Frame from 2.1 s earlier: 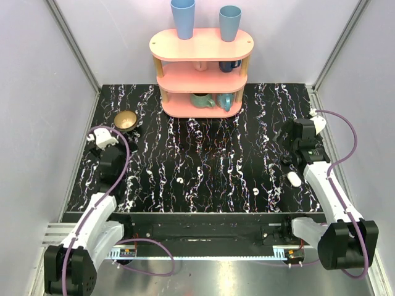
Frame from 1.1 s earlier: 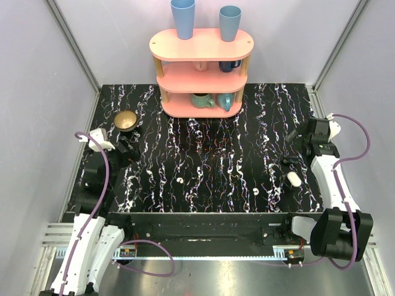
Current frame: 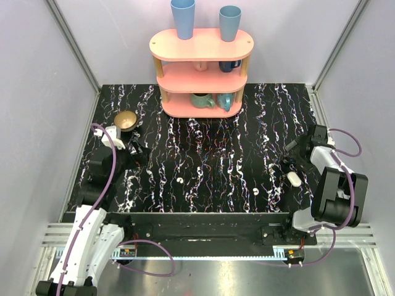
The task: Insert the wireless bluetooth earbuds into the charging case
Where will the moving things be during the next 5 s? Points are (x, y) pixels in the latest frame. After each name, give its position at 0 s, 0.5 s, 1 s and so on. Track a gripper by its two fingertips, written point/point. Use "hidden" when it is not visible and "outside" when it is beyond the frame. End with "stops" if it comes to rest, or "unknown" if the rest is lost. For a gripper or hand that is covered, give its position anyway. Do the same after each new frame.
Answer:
black charging case: (288, 160) (285, 158) (284, 157) (283, 155) (283, 154) (284, 152) (285, 152) stops
left gripper: (149, 150)/(146, 162) (150, 150)/(146, 162) (151, 150)/(147, 162) (151, 150)/(147, 162) (151, 150)/(147, 162) (153, 150)/(149, 162) (157, 151)/(151, 162) stops
right gripper: (285, 149)/(297, 167) (281, 144)/(293, 167) (277, 145)/(287, 168) (271, 140)/(282, 162) (274, 134)/(278, 138) (276, 137)/(287, 148) (278, 147)/(290, 153) (279, 150)/(290, 154) (280, 151)/(290, 154) (280, 152)/(289, 154) (279, 152)/(287, 152)

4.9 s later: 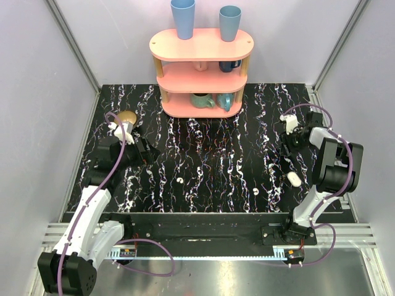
black charging case: (285, 151) (265, 140) (234, 140) (225, 139) (220, 138) (218, 137) (218, 137) (218, 136) (216, 135) (200, 126) (194, 125)
left gripper: (160, 151)/(153, 162) (165, 148)/(158, 157) (185, 137)/(179, 144) (206, 138)/(202, 144) (216, 133)/(214, 141) (221, 134)/(218, 141) (221, 134)/(218, 140) (221, 134)/(218, 139) (219, 133)/(217, 138) (204, 125)/(202, 130) (198, 124)/(197, 130)
right gripper: (281, 154)/(289, 154) (261, 140)/(268, 143) (230, 137)/(233, 145) (221, 135)/(223, 144) (216, 134)/(218, 143) (215, 134)/(217, 143) (215, 133)/(217, 143) (215, 131)/(217, 144) (219, 128)/(215, 148) (213, 122)/(210, 131) (200, 115)/(204, 123)

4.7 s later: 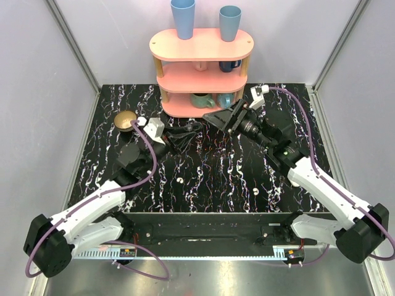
right gripper: (203, 115)/(207, 120) (198, 115)/(201, 127) (196, 115)/(199, 127) (195, 115)/(197, 127) (195, 116)/(198, 127) (195, 116)/(199, 128) (195, 116)/(199, 128) (196, 117)/(199, 128) (203, 119)/(206, 126) (207, 128)/(209, 131) (204, 132)/(205, 134)

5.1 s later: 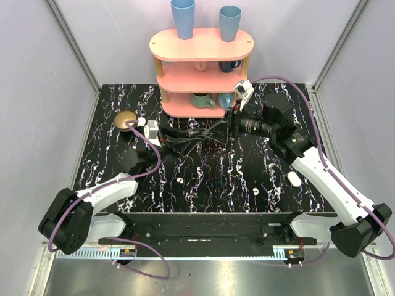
black charging case: (196, 132) (196, 133) (196, 133) (196, 132) (195, 132) (196, 133) (196, 134) (195, 136) (186, 136) stops
left gripper: (202, 132)/(201, 138) (202, 132)/(202, 138) (202, 132)/(202, 139) (202, 132)/(202, 138) (201, 131)/(201, 138) (204, 135)/(202, 141) (204, 137)/(202, 144) (203, 138)/(200, 144) (195, 138)/(193, 144) stops
right gripper: (203, 133)/(204, 135) (201, 133)/(202, 135) (199, 133)/(201, 136) (199, 133)/(200, 135) (198, 132)/(199, 134) (196, 126)/(197, 129) (194, 125)/(195, 127) (202, 114)/(203, 116) (218, 110)/(220, 112) (214, 129)/(222, 132) (210, 135)/(219, 137)

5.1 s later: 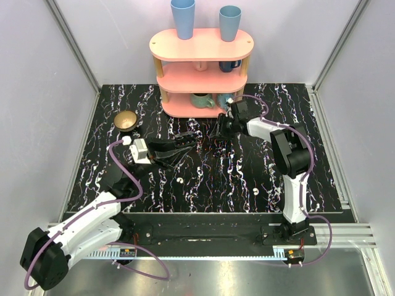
right gripper: (209, 136)/(218, 138) (209, 136)/(218, 139) (207, 138)/(215, 139) (207, 139)/(215, 140) (207, 140)/(215, 141) (207, 140)/(214, 142) (207, 142)/(214, 142) (208, 143)/(215, 144) (210, 149)/(216, 151) (211, 157)/(217, 158) (215, 167)/(221, 170)

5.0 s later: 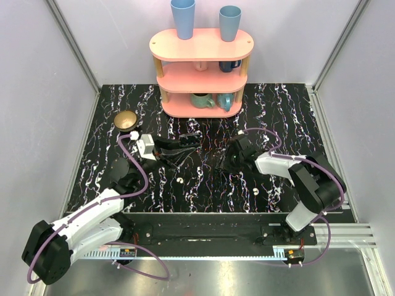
right gripper: (215, 168)/(221, 171) (217, 155)/(221, 158) (211, 163)/(217, 165) (210, 167)/(217, 169) (211, 166)/(218, 168) (212, 164)/(218, 166) (212, 164)/(218, 166) (212, 168)/(219, 169) (213, 170)/(219, 171) (215, 166)/(220, 167) (216, 165)/(220, 166)

